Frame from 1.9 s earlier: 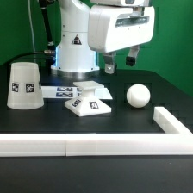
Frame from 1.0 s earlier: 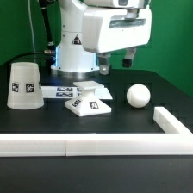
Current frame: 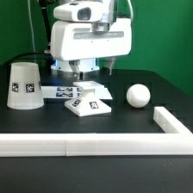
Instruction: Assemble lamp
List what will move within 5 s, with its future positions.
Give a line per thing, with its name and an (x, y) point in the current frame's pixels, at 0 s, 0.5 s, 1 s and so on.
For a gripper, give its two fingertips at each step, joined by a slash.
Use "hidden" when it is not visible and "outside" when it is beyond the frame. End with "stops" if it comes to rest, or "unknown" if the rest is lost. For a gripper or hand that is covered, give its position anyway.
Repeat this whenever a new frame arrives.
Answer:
white lamp base: (88, 100) (88, 100) (88, 100) (87, 101) (88, 103) (96, 108) (106, 115) (127, 121) (142, 125) (146, 126) (149, 127)
gripper: (80, 79)/(103, 75) (77, 84)/(100, 80) (79, 91)/(102, 86) (80, 91)/(98, 87) (80, 91)/(98, 87) (92, 100)/(110, 96) (97, 103)/(119, 100) (116, 108)/(142, 106) (132, 112)/(159, 110) (137, 114)/(165, 112) (133, 114)/(169, 111)

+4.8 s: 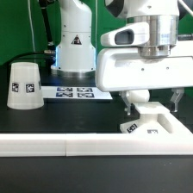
gripper: (136, 114)/(165, 112) (129, 104)/(165, 101) (137, 82)/(168, 82) (139, 82)/(170, 81) (131, 85)/(160, 84) (125, 86)/(153, 86) (125, 87)/(152, 86) (126, 84)/(154, 84) (128, 89)/(155, 89) (125, 96)/(151, 96) (123, 99)/(149, 100)

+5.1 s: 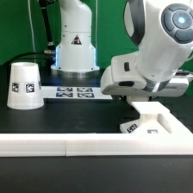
white lamp bulb: (138, 95) (136, 89) (140, 78) (144, 68) (141, 67) (138, 66) (140, 62) (143, 60) (148, 63) (151, 69) (152, 76)
gripper: (123, 99)/(149, 100) (124, 94)/(146, 94) (132, 67)/(157, 66) (129, 74)/(154, 71) (128, 67)/(155, 64) (126, 65)/(153, 64) (128, 61)/(155, 60) (134, 55)/(160, 56) (134, 59)/(160, 62) (140, 65)/(166, 67) (141, 71)/(166, 73)

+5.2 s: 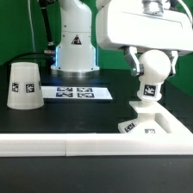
white lamp bulb: (152, 79) (152, 79) (150, 79) (147, 81) (147, 82) (147, 82) (147, 81) (147, 82) (148, 82) (149, 82) (150, 82)
gripper: (141, 74)/(166, 76) (141, 73)/(166, 76) (138, 73)/(167, 76) (134, 65)/(165, 70) (137, 53)/(168, 57) (135, 60)/(166, 60) (135, 65)/(165, 61) (132, 70)/(163, 66) (137, 71)/(162, 68) (136, 71)/(162, 68) (135, 69)/(168, 69)

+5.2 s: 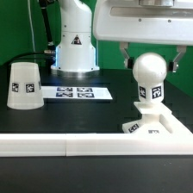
white lamp bulb: (150, 81) (151, 81) (151, 81) (155, 81) (157, 81) (157, 81) (158, 81) (158, 82) (158, 82) (156, 82) (154, 83)
gripper: (134, 68)/(167, 70) (135, 66)/(165, 71) (139, 65)/(162, 73) (148, 64)/(163, 73) (149, 64)/(169, 74) (148, 66)/(183, 73) (143, 69)/(183, 72) (143, 71)/(181, 69) (146, 74)/(176, 69) (154, 76)/(167, 69) (156, 79)/(157, 71)

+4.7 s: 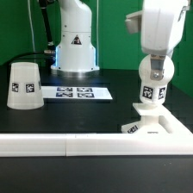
gripper: (157, 78)/(163, 70) (153, 80)/(157, 72) (152, 80)/(156, 73) (146, 79)/(159, 74) (142, 78)/(165, 76) (139, 77)/(169, 77) (137, 76)/(171, 78) (139, 75)/(170, 79) (147, 74)/(169, 81) (151, 74)/(168, 82) (151, 73)/(174, 82)

